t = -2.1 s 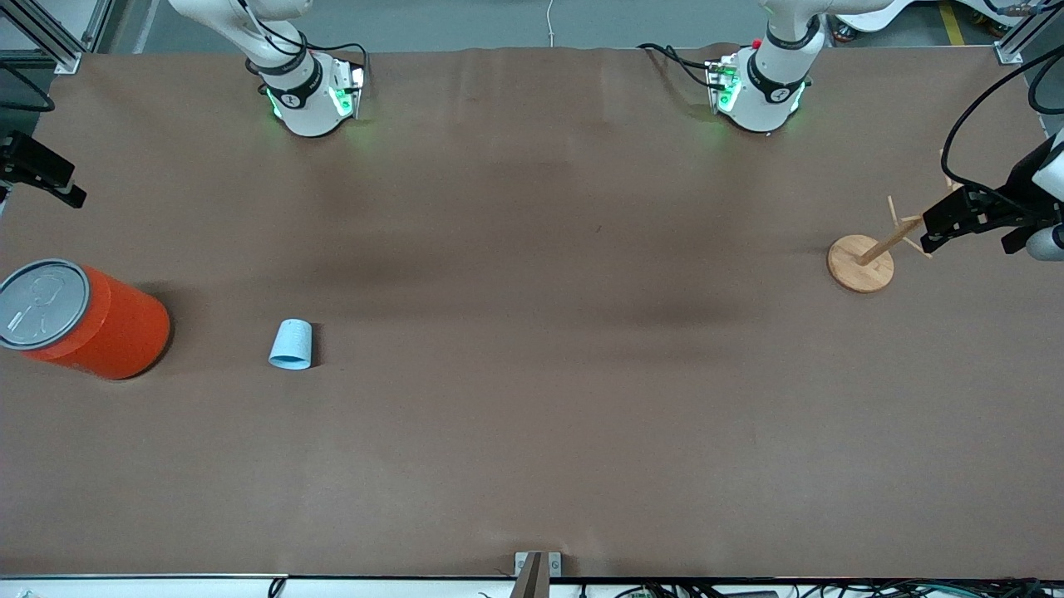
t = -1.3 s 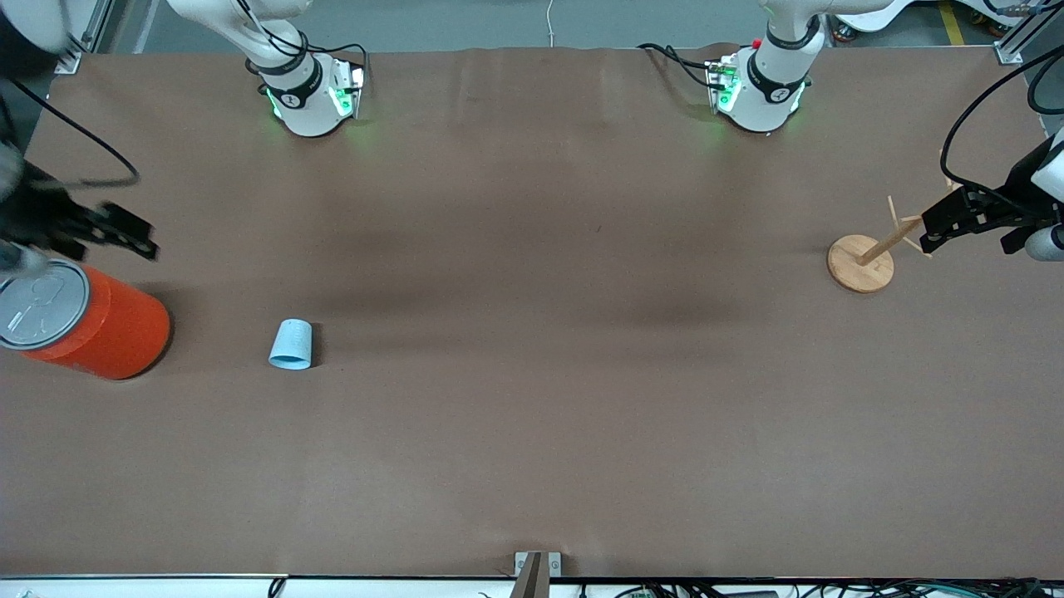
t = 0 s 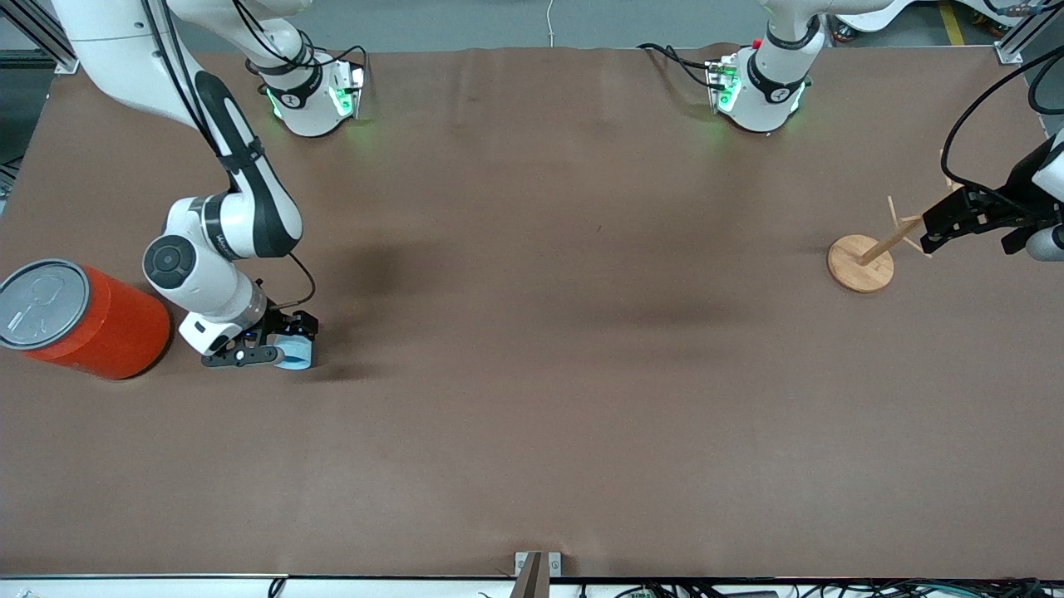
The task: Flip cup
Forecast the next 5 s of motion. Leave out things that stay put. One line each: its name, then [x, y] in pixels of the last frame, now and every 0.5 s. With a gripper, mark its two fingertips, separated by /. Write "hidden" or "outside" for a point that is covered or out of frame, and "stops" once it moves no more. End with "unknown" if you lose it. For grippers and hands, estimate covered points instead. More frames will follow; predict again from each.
light blue cup: [293, 344] [293, 344] [293, 344] [293, 345] [303, 345] [362, 328] [450, 305] [501, 296] [545, 291] [544, 305] [543, 319]
robot's left gripper: [927, 247]/[1000, 248] [927, 247]/[1000, 248] [927, 247]/[1000, 248] [926, 247]/[1000, 248] [927, 247]/[1000, 248] [926, 247]/[1000, 248] [926, 247]/[1000, 248] [926, 248]/[1000, 248] [906, 253]/[978, 255] [878, 263]/[948, 267] [798, 284]/[854, 292]
robot's right gripper: [264, 341]/[309, 337] [269, 346]/[313, 342] [272, 350]/[314, 347] [277, 354]/[308, 351] [285, 349]/[316, 344] [343, 335]/[376, 318] [438, 307]/[463, 282] [503, 304]/[515, 275] [553, 305]/[556, 278] [550, 315]/[553, 289] [547, 339]/[549, 312]

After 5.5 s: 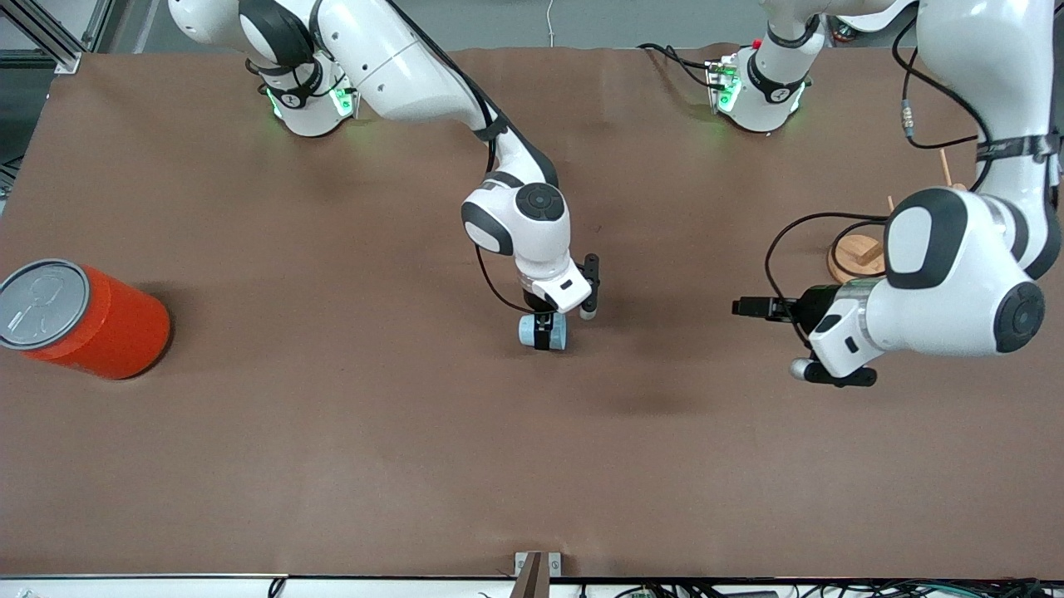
light blue cup: [542, 332] [542, 337] [542, 337] [542, 337] [542, 337] [543, 338] [545, 339] [589, 363] [671, 377] [758, 388] [816, 389]
robot's left gripper: [737, 307]/[780, 312] [682, 322]/[714, 328] [628, 322]/[653, 329] [586, 322]/[608, 331] [548, 319]/[567, 329] [538, 319]/[552, 328] [547, 328]/[547, 329] [583, 350]/[584, 351] [673, 363]/[674, 364] [767, 376]/[768, 377] [816, 378]/[818, 379]
robot's right gripper: [545, 348]/[548, 311] [544, 352]/[549, 314] [516, 337]/[525, 295] [385, 342]/[409, 292] [191, 333]/[242, 287] [95, 268]/[159, 241] [43, 232]/[116, 223] outside/[67, 246] [19, 233]/[91, 234] [28, 222]/[99, 223] [37, 217]/[105, 217]

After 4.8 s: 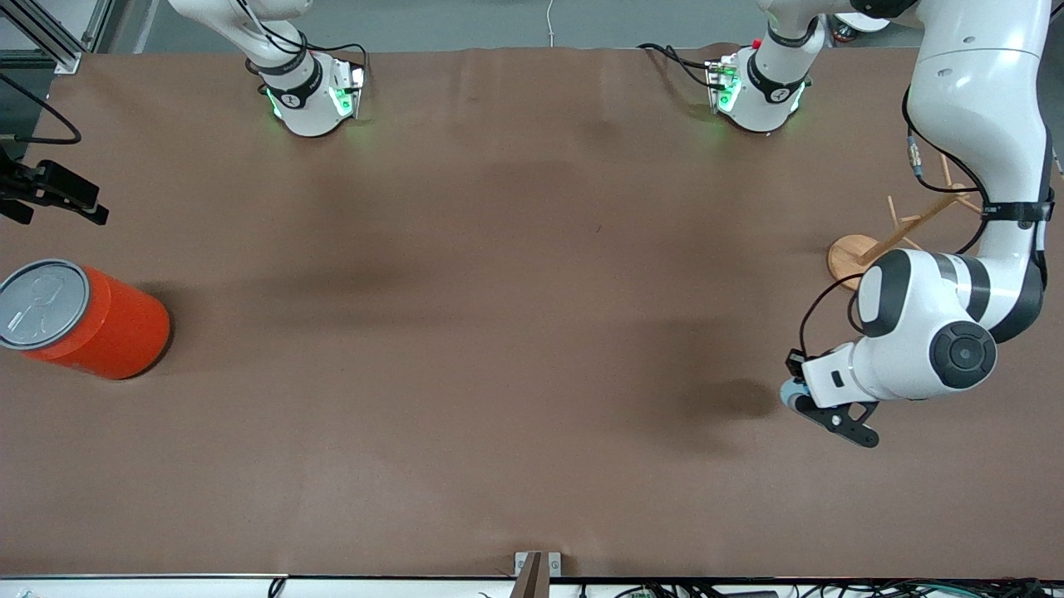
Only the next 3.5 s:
light blue cup: [803, 394] [823, 383] stops
robot's left gripper: [799, 379]/[800, 380] [815, 376]/[816, 376] [800, 372]/[819, 377] [812, 368]/[865, 380] [864, 318]/[931, 332] [911, 250]/[988, 260] [922, 218]/[997, 219] [925, 201]/[999, 200]

